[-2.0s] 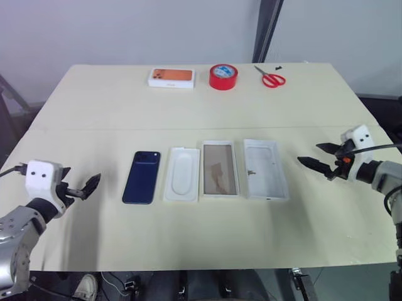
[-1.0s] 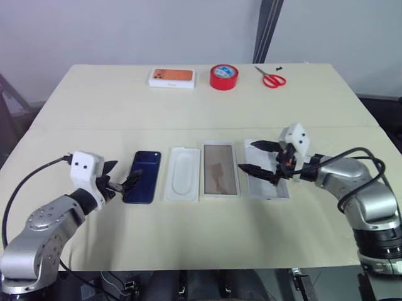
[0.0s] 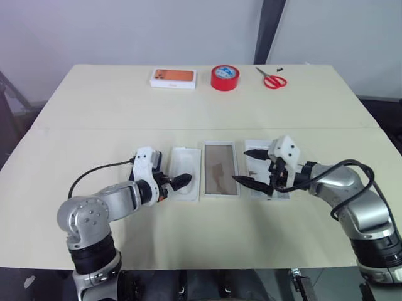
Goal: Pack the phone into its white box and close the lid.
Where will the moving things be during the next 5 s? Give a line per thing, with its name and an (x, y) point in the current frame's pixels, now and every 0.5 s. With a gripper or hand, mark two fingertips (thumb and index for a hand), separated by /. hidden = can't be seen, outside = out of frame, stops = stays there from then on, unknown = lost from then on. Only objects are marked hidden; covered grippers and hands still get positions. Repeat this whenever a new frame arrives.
white insert tray: (183, 174) (190, 170) (180, 153) (174, 139) (185, 147) (196, 156) (205, 163) (203, 163) (202, 164) (202, 167) (201, 170)
white box base with brown interior: (221, 169) (226, 168) (217, 167) (207, 165) (207, 165) (206, 165) (206, 166) (204, 166) (203, 166) (202, 169) (201, 171)
left gripper: (192, 176)/(176, 178) (179, 170)/(178, 183) (169, 154)/(167, 163) (162, 142)/(160, 147) (177, 146)/(173, 152) (192, 151)/(187, 157) (201, 154)/(195, 160) (173, 172)/(157, 163) (162, 181)/(142, 165) stops
right gripper: (232, 177)/(243, 152) (229, 198)/(235, 168) (208, 194)/(217, 173) (190, 189)/(202, 175) (201, 186)/(211, 168) (212, 183)/(219, 161) (217, 177)/(223, 153) (201, 159)/(206, 146) (193, 157)/(197, 149) (193, 171)/(198, 163) (193, 184)/(198, 176)

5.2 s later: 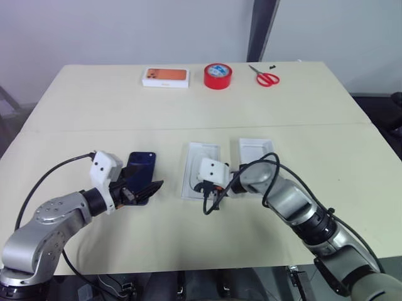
dark blue phone: (138, 178) (138, 178) (138, 178) (140, 177) (142, 177) (142, 177) (147, 165) (170, 159) (201, 169) (205, 171) (204, 172)
left gripper: (163, 181)/(143, 166) (147, 175)/(131, 173) (138, 172)/(125, 179) (145, 174)/(132, 182) (152, 177)/(139, 186) (148, 177)/(138, 185) (148, 167)/(142, 174) (168, 163)/(164, 168) (199, 170)/(194, 175) (210, 171)/(200, 177) (210, 169)/(196, 171)
right gripper: (193, 189)/(198, 182) (175, 179)/(178, 173) (156, 180)/(158, 173) (154, 184)/(156, 176) (151, 188)/(154, 180) (152, 187)/(154, 179) (165, 177)/(168, 171) (196, 163)/(201, 159) (226, 157)/(231, 154) stops
human hand: outside outside outside outside (388, 87)/(381, 92) (395, 99)/(390, 107) outside outside (393, 94)/(389, 102) outside (396, 97)/(392, 105)

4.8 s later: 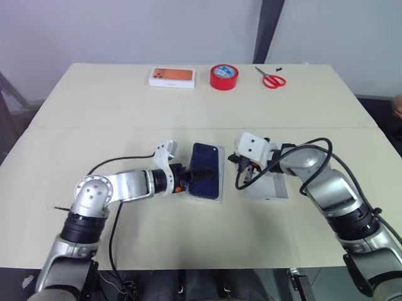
dark blue phone: (204, 171) (205, 172) (219, 176) (233, 180) (249, 185) (255, 191) (253, 191) (252, 190) stops
white box base with brown interior: (205, 173) (205, 173) (219, 176) (234, 180) (251, 185) (255, 191) (254, 191) (252, 190) stops
white box lid with blue phone picture: (265, 169) (265, 169) (274, 172) (283, 174) (294, 176) (294, 172) (292, 168) (290, 162) (269, 139) (211, 153) (228, 175)
left gripper: (215, 172)/(200, 176) (202, 164)/(188, 164) (211, 171)/(201, 169) (220, 178)/(213, 175) (232, 186)/(227, 180) (235, 189)/(231, 183) (226, 186)/(222, 180) (215, 183)/(212, 175) (200, 164)/(196, 157) (196, 152)/(191, 146) (220, 166)/(215, 159)
right gripper: (227, 159)/(232, 156) (227, 158)/(231, 155) (237, 169)/(241, 165) (248, 180)/(251, 174) (262, 191)/(264, 184) (272, 191)/(278, 178) (277, 186)/(285, 170) (280, 177)/(287, 169) (262, 156)/(268, 154) (208, 159)/(215, 162) (239, 156)/(242, 162)

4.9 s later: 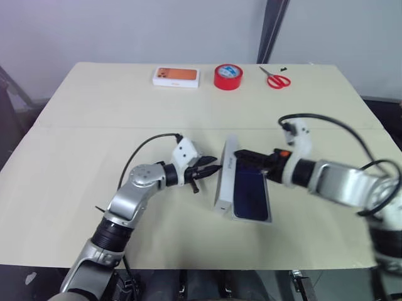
white box lid with blue phone picture: (227, 174) (232, 178) (237, 182) (251, 186) (256, 188) (256, 188) (255, 189) stops
left gripper: (222, 166)/(217, 159) (213, 164)/(208, 158) (214, 176)/(210, 170) (229, 188)/(226, 180) (234, 191)/(230, 183) (233, 191)/(230, 183) (229, 186)/(225, 179) (244, 169)/(241, 163) (247, 167)/(243, 161) (236, 173)/(232, 166) (233, 184)/(229, 177)
right gripper: (234, 153)/(238, 161) (255, 168)/(260, 168) (264, 181)/(268, 176) (272, 188)/(275, 183) (276, 190)/(279, 185) (275, 190)/(278, 185) (279, 190)/(283, 186) (269, 209)/(272, 205) (263, 210)/(266, 206) (269, 190)/(273, 187) (270, 191)/(274, 187)

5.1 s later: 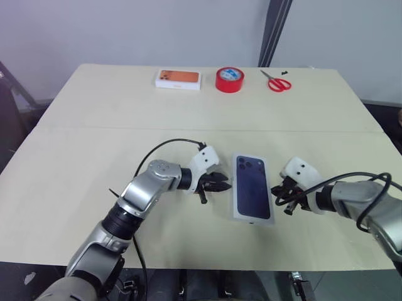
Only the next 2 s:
left gripper: (232, 186)/(229, 179) (229, 186)/(226, 179) (223, 179)/(220, 172) (231, 166)/(227, 160) (237, 174)/(234, 167)

